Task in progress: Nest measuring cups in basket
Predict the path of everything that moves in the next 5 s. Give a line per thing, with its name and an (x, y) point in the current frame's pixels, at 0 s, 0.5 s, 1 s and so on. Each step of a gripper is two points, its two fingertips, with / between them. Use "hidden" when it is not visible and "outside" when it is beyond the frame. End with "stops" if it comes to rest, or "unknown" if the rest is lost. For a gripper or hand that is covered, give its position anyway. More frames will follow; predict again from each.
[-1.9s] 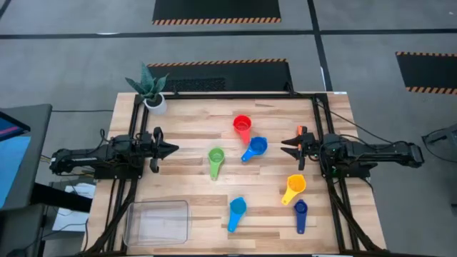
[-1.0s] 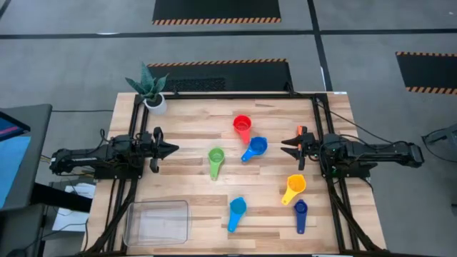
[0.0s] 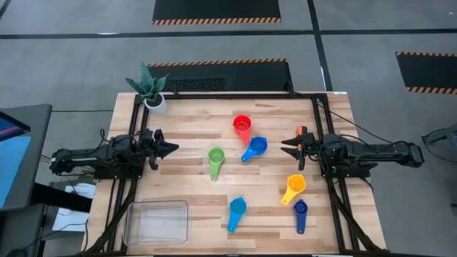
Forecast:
red measuring cup: (243, 127) (243, 127) (243, 127) (243, 127) (243, 127) (243, 127) (243, 127) (238, 129) (227, 133) (216, 137) (212, 138)
robot's left gripper: (179, 147)/(179, 147) (179, 144)/(179, 144) (178, 139)/(178, 139) stops
robot's right gripper: (280, 149)/(281, 143) (280, 146)/(282, 142) (291, 127)/(290, 124) (278, 115)/(279, 109) (242, 93)/(248, 88) (247, 110)/(253, 107) (256, 111)/(256, 111) (256, 113)/(256, 113) (253, 122)/(253, 122) (241, 127)/(241, 127) (227, 125)/(227, 125)

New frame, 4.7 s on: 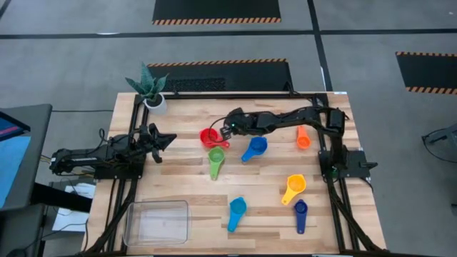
red measuring cup: (212, 138) (208, 140) (189, 146) (183, 146) stops
green measuring cup: (216, 161) (211, 164) (190, 176) (179, 183) stops
robot's left gripper: (177, 136)/(177, 136) (177, 136)/(177, 136) (178, 136)/(178, 136) (178, 136)/(178, 136) (179, 135)/(179, 135) (176, 128)/(176, 128) (177, 133)/(177, 133) (188, 142)/(188, 143) (173, 146)/(175, 154) (180, 143)/(177, 154) (180, 148)/(177, 157)
robot's right gripper: (231, 127)/(231, 127) (225, 131)/(225, 131) (206, 148)/(206, 148) (240, 123)/(240, 123) (284, 119)/(285, 119) (276, 138)/(277, 138) (276, 130)/(277, 130) stops

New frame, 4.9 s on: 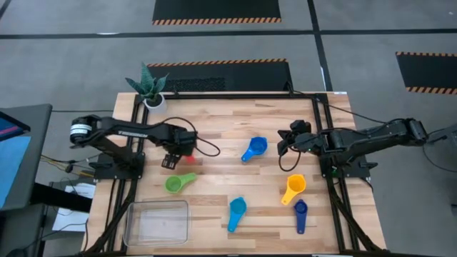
red measuring cup: (183, 146) (183, 148) (177, 147) (171, 171) (164, 195) (158, 218) stops
robot's left gripper: (180, 147)/(177, 157) (175, 155)/(175, 155) (178, 162)/(178, 162) (163, 207)/(163, 207) (150, 235)/(150, 235) (160, 230)/(160, 230) (161, 234)/(161, 234) (160, 228)/(161, 232) (159, 223)/(161, 232) (182, 146)/(187, 153) (185, 124)/(189, 131)
robot's right gripper: (277, 131)/(279, 130) (278, 131)/(279, 130) (278, 131)/(279, 130) (277, 132)/(278, 132) (277, 133)/(278, 132) (276, 136)/(277, 136) (275, 140)/(276, 139) (275, 144)/(276, 143) (274, 145)/(275, 144) (262, 114)/(263, 113) (247, 112)/(248, 111)

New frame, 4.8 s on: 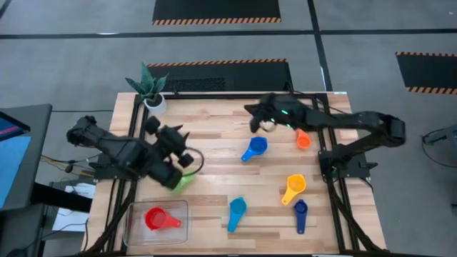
bright blue measuring cup: (256, 148) (256, 148) (256, 148) (247, 157) (238, 167) (231, 175) (231, 175) (231, 175) (235, 171) (233, 162) (214, 173)
robot's left gripper: (183, 126)/(188, 132) (207, 138)/(209, 145) (200, 146)/(201, 152) (194, 154)/(195, 160) (201, 157)/(201, 164) (227, 161)/(224, 167) (229, 169)/(225, 172) (226, 171)/(221, 173) (230, 168)/(225, 170) (221, 167)/(221, 167) (206, 159)/(206, 159)
robot's right gripper: (244, 107)/(244, 106) (253, 126)/(253, 125) (263, 134)/(263, 134) (251, 153)/(252, 153) (254, 142)/(255, 141) (282, 140)/(282, 139) (280, 149)/(280, 148) (268, 155)/(269, 154) (268, 158)/(268, 157) (269, 162)/(270, 161) (270, 162)/(270, 161)

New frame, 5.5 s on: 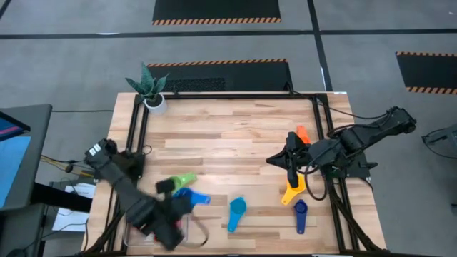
bright blue measuring cup: (190, 198) (168, 208) (158, 214) (160, 217) stops
yellow measuring cup: (294, 188) (294, 188) (294, 188) (294, 188) (294, 188) (294, 188) (294, 188) (294, 188) (282, 191) (238, 206) (236, 203)
teal measuring cup: (236, 213) (236, 213) (236, 213) (236, 213) (236, 213) (236, 213) (236, 213) (236, 213) (232, 213) (209, 216) (206, 213)
robot's left gripper: (181, 208)/(181, 208) (146, 227)/(146, 227) (146, 220)/(146, 220) (150, 223)/(149, 225) (146, 223)/(146, 225) (176, 201)/(176, 203) (191, 179)/(192, 181) (193, 174)/(194, 176) (194, 175)/(195, 176) (194, 174)/(195, 176) (230, 189)/(229, 190)
robot's right gripper: (266, 163)/(266, 162) (258, 170)/(258, 169) (253, 172)/(253, 171) (253, 172)/(253, 170) (253, 171)/(253, 170) (257, 168)/(257, 167) (306, 172)/(307, 172) (311, 181)/(311, 181) (291, 184)/(291, 184) (271, 181)/(272, 181) (263, 148)/(264, 147)

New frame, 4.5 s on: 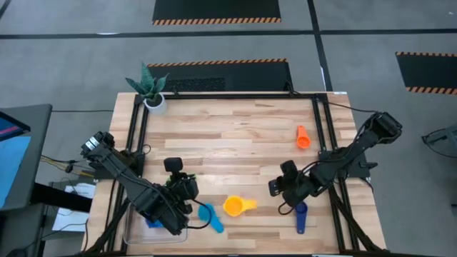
robot's left gripper: (194, 174)/(195, 176) (230, 189)/(229, 190) (241, 191)/(238, 197) (247, 185)/(244, 191) (240, 179)/(238, 183) (224, 187)/(223, 191) (219, 198)/(218, 202) (227, 210)/(226, 214) (224, 194)/(222, 199) (232, 186)/(228, 189) (232, 185)/(228, 186)
robot's right gripper: (271, 181)/(272, 181) (263, 148)/(264, 147) (282, 131)/(282, 130) (283, 132)/(283, 132) (284, 139)/(284, 138) (284, 140)/(284, 139) (280, 143)/(280, 142) (280, 143)/(280, 142) (283, 166)/(283, 165) (296, 172)/(296, 171) (292, 180)/(293, 179)

